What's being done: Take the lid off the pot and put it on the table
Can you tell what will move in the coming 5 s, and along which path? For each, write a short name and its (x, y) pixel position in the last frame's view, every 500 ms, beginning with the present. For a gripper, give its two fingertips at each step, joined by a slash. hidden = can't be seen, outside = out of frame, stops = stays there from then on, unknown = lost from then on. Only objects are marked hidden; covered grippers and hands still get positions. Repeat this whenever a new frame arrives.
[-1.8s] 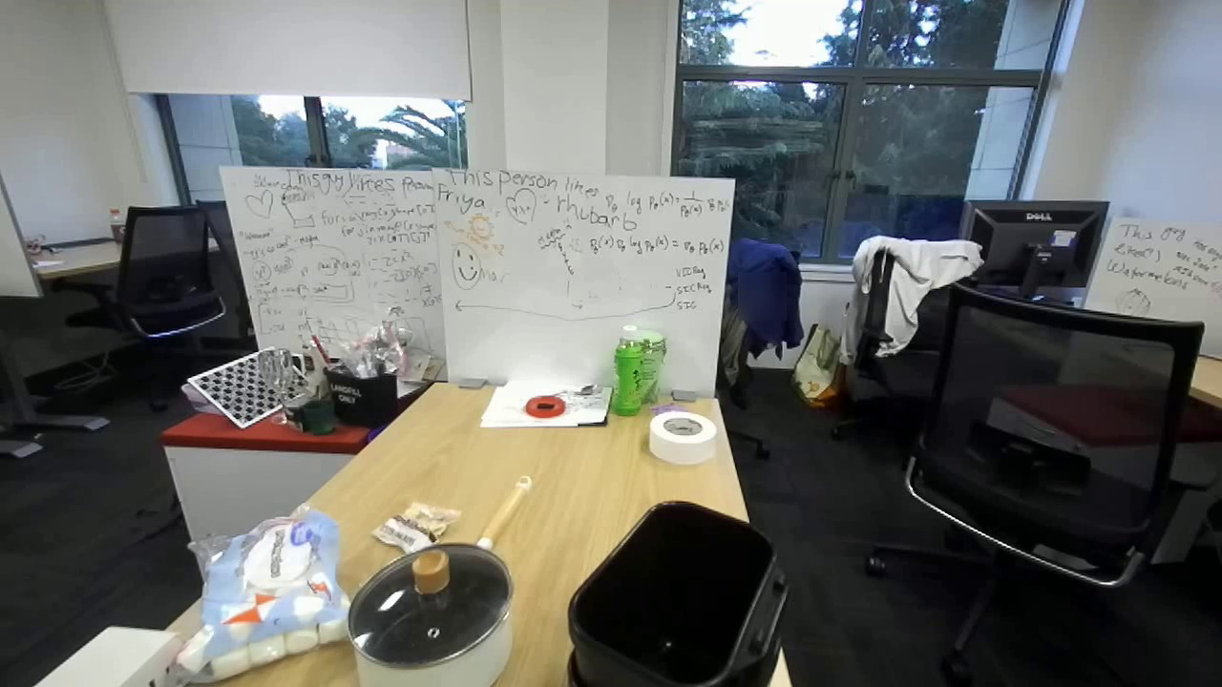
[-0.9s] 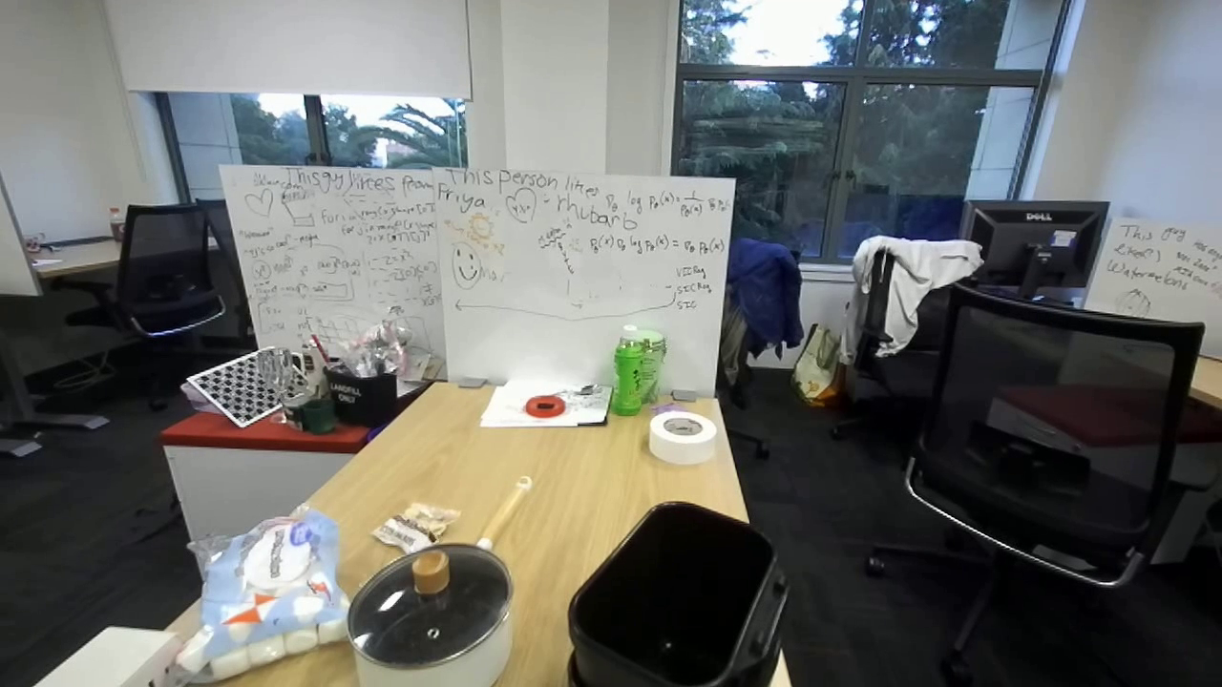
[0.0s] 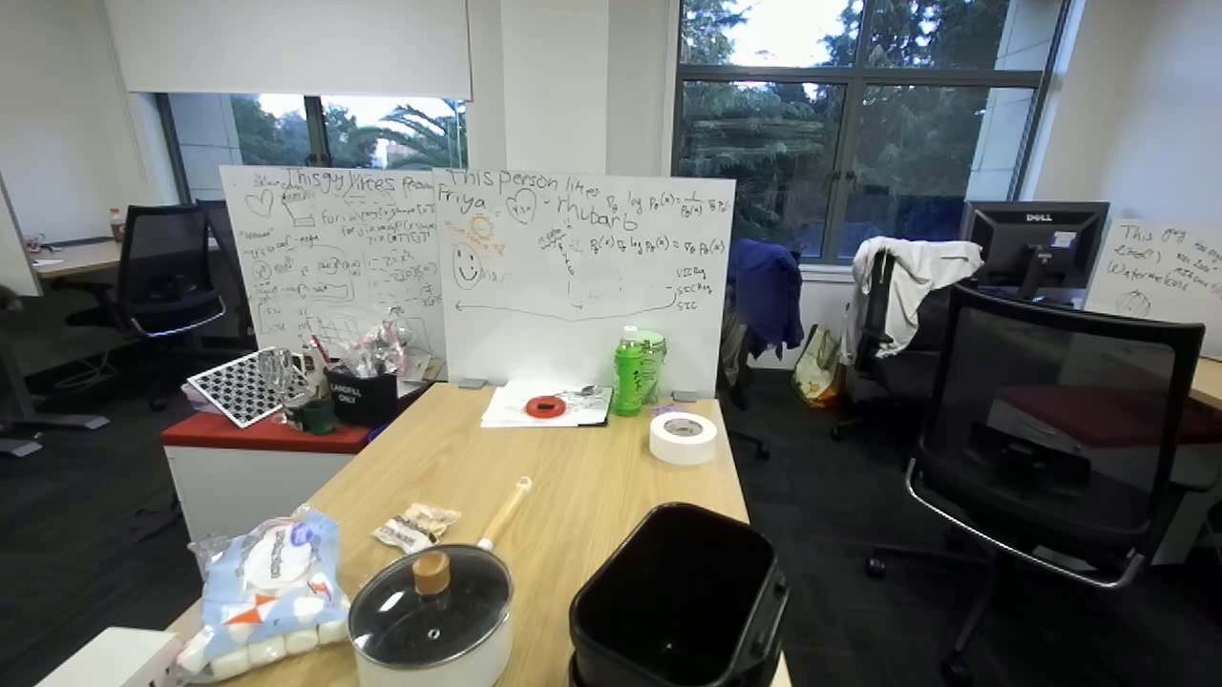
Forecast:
gripper: outside (120, 507)/(185, 441) (123, 503)/(190, 437) (167, 498)/(249, 436) (265, 498)/(351, 448) (263, 497)/(350, 448) (313, 506)/(404, 471) (333, 512)/(424, 487) (342, 527)/(433, 504) (356, 572)/(441, 561) (373, 577)/(453, 582)

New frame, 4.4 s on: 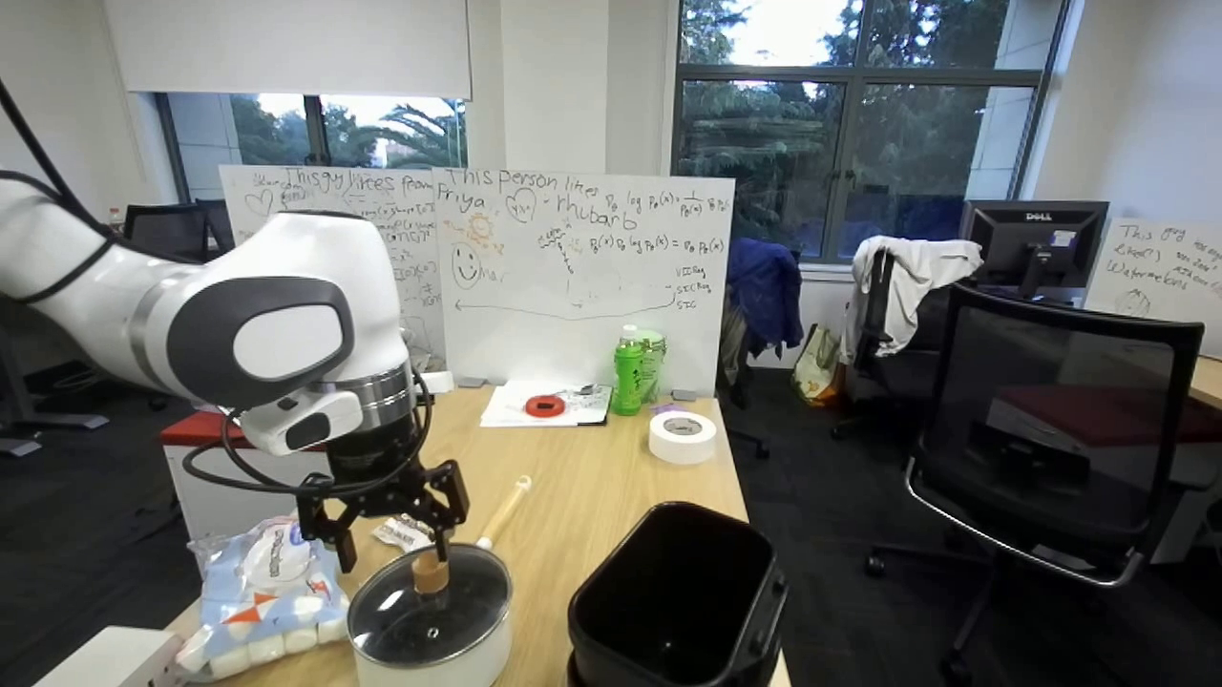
glass pot lid with wooden knob: (430, 603) (430, 603) (430, 603) (430, 603) (430, 603) (427, 603) (430, 589) (437, 570) (433, 584) hidden hidden
gripper: (355, 568)/(442, 555) (376, 577)/(457, 578) (360, 570)/(436, 583) (384, 559)/(454, 576) (391, 563)/(446, 581) (411, 572)/(439, 582) (413, 565)/(441, 575) (426, 531)/(454, 539) (418, 545)/(451, 554) (399, 619)/(435, 634) outside

